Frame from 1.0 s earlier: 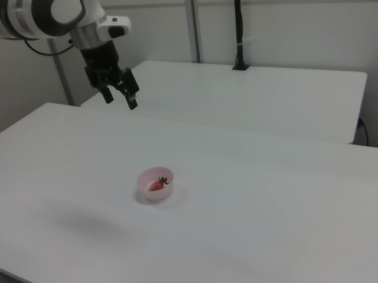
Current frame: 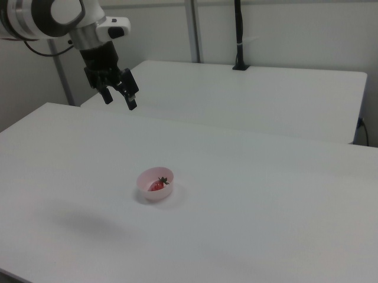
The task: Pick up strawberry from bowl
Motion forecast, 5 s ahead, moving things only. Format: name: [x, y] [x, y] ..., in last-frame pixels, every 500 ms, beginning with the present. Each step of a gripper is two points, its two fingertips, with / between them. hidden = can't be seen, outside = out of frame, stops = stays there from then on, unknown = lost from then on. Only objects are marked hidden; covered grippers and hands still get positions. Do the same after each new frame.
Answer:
red strawberry: [158, 186] [158, 186] [158, 186] [158, 186] [157, 186] [157, 186] [156, 185] [153, 184] [155, 176] [163, 173] [203, 203]
gripper: [133, 108]/[111, 103] [136, 116]/[109, 116] [149, 149]/[127, 144] [161, 170]/[147, 165] [163, 181]/[152, 176] [163, 187]/[150, 181] [162, 189]/[150, 184] [160, 188]/[151, 184] [161, 179]/[152, 175] [171, 172]/[160, 170] [218, 202]/[204, 200]

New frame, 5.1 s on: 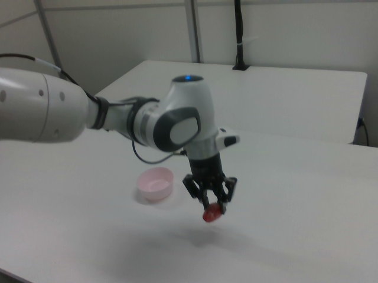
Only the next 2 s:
red strawberry: [214, 211] [214, 220] [214, 228] [214, 233] [214, 233]
gripper: [224, 212]/[210, 211] [228, 227]/[213, 226] [235, 217]/[205, 214] [184, 147]/[158, 142] [129, 123]/[107, 116]

